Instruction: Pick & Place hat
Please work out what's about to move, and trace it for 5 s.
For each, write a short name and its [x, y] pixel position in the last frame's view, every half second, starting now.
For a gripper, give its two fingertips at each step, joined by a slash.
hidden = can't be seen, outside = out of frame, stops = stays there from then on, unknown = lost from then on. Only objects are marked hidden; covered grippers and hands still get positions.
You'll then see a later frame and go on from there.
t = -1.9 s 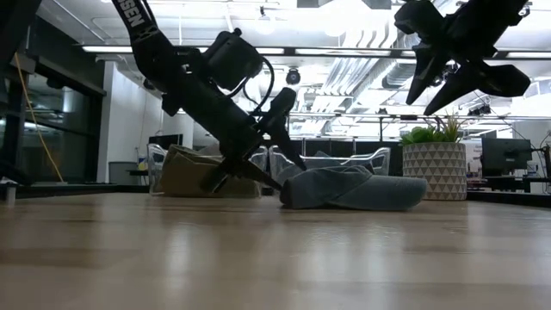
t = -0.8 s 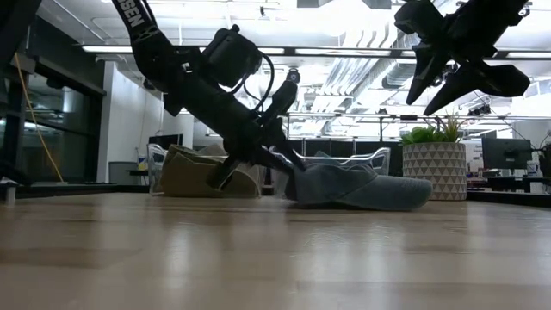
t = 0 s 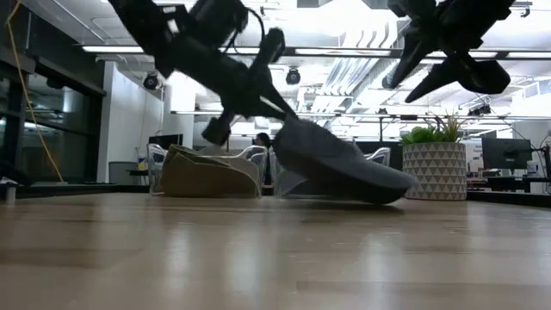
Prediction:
gray baseball cap: [337, 164] [312, 150] [282, 138] [283, 137] [283, 134] [285, 126] [289, 115] [299, 102] [304, 93] [299, 87] [303, 83]
robot's left gripper: [296, 120]/[296, 120] [279, 86]/[279, 86] [274, 62]/[274, 62] [274, 61]/[274, 61] [275, 57]/[275, 57] [284, 55]/[284, 55] [293, 47]/[293, 47] [302, 35]/[302, 35] [306, 27]/[306, 27] [311, 18]/[311, 18] [314, 10]/[314, 10]
robot's right gripper: [394, 89]/[408, 102] [369, 54]/[378, 71] [356, 29]/[361, 46] [348, 11]/[348, 27] [327, 46]/[329, 54] [306, 48]/[308, 51] [306, 50]/[312, 55] [303, 45]/[313, 49] [304, 45]/[318, 45] [296, 32]/[309, 36] [292, 27]/[306, 34]

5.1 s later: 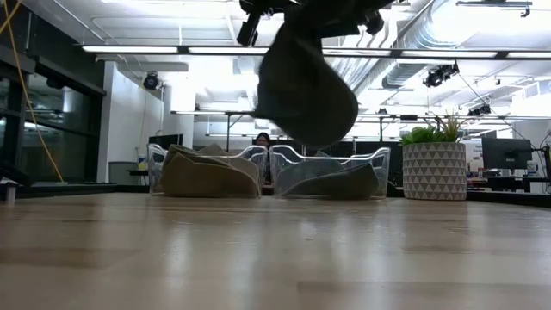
gray baseball cap: [305, 83] [305, 83] [306, 85] [322, 59] [337, 46] [350, 42] [357, 39] [357, 36] [357, 33] [354, 31] [350, 30]
robot's left gripper: [314, 9]/[314, 9] [313, 11]/[313, 11] [314, 8]/[314, 8] outside outside outside outside stops
robot's right gripper: [293, 28]/[309, 36] [293, 29]/[308, 37] [294, 26]/[310, 37] [309, 12]/[326, 23] outside [333, 3]/outside outside outside outside outside outside

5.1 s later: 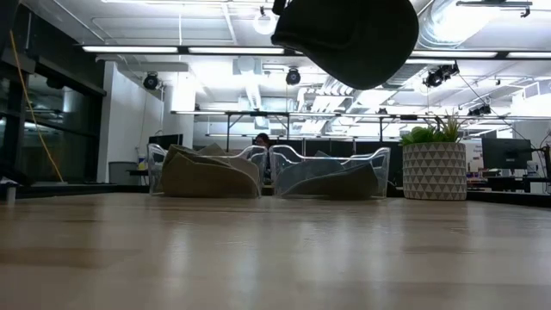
gray baseball cap: [349, 29] [350, 29] [350, 29] [350, 29] [348, 28] [344, 29] [333, 33] [322, 44] [318, 65] [314, 86] [315, 106]
robot's left gripper: outside outside outside outside outside [207, 3]/outside [162, 25]/outside [137, 32]/[137, 5] [137, 33]/[137, 7] [137, 30]/[137, 3] [137, 27]/outside
robot's right gripper: outside outside outside outside outside outside outside [353, 30]/[353, 30] [335, 68]/[335, 68] [334, 85]/[334, 85] [348, 86]/[349, 86]

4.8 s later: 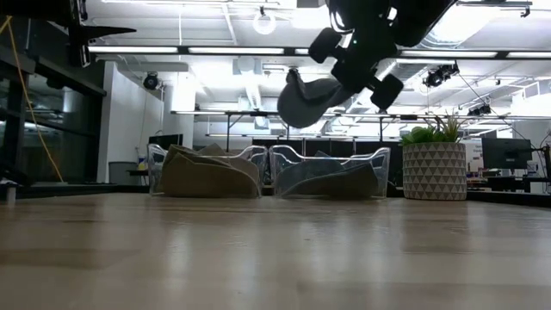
gray baseball cap: [312, 98] [314, 117] [308, 137] [313, 155] [313, 164] [313, 163] [314, 158] [324, 164] stops
robot's right gripper: [344, 86]/[344, 86] [346, 98]/[346, 98] [340, 117]/[340, 118] [333, 127]/[334, 128] [324, 132]/[333, 136] [312, 131]/[329, 136] [312, 111]/[330, 110] [318, 107]/[333, 97] [340, 49]/[356, 45] [341, 85]/[352, 87] [336, 109]/[342, 114]

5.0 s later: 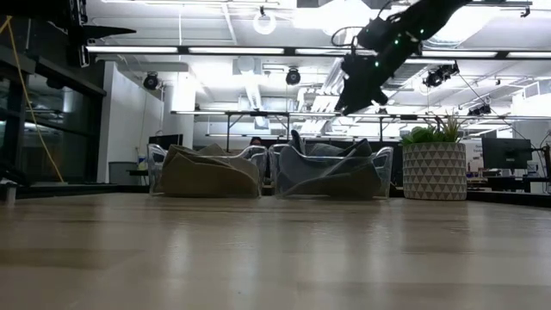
gray baseball cap: [324, 164] [324, 164] [324, 164] [324, 165] [324, 164] [324, 157] [326, 155] [328, 159] [331, 160] [334, 161] [338, 162]
robot's right gripper: [336, 109]/[342, 114] [330, 129]/[334, 131] [329, 140]/[333, 141] [329, 151]/[333, 152] [330, 148]/[332, 149] [334, 131]/[334, 131] [337, 127]/[337, 127] [350, 137]/[350, 137] [356, 119]/[356, 119] [348, 134]/[348, 134] [362, 142]/[362, 142]

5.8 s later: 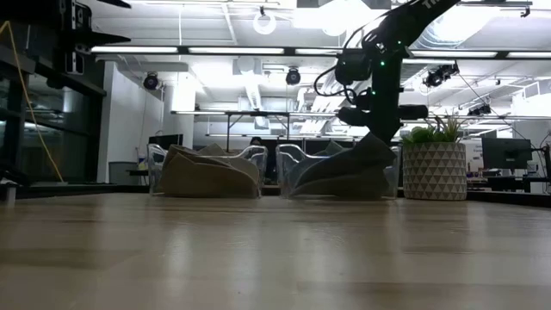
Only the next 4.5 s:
robot's left gripper: [132, 36]/[133, 7] [131, 38]/[133, 10] [131, 38]/[133, 10] [132, 38]/[133, 10] [133, 39]/[133, 10] [133, 38]/[132, 9] [127, 33]/[124, 4] [146, 57]/[141, 28] [147, 90]/[146, 62] [148, 98]/[147, 71]
robot's right gripper: [381, 153]/[381, 153] [371, 154]/[380, 153] [336, 116]/[346, 120] [332, 48]/[337, 54] [351, 27]/[351, 27] [365, 24]/[365, 25] [397, 32]/[397, 32] [400, 31]/[400, 31] [404, 40]/[404, 40] [414, 44]/[414, 44]

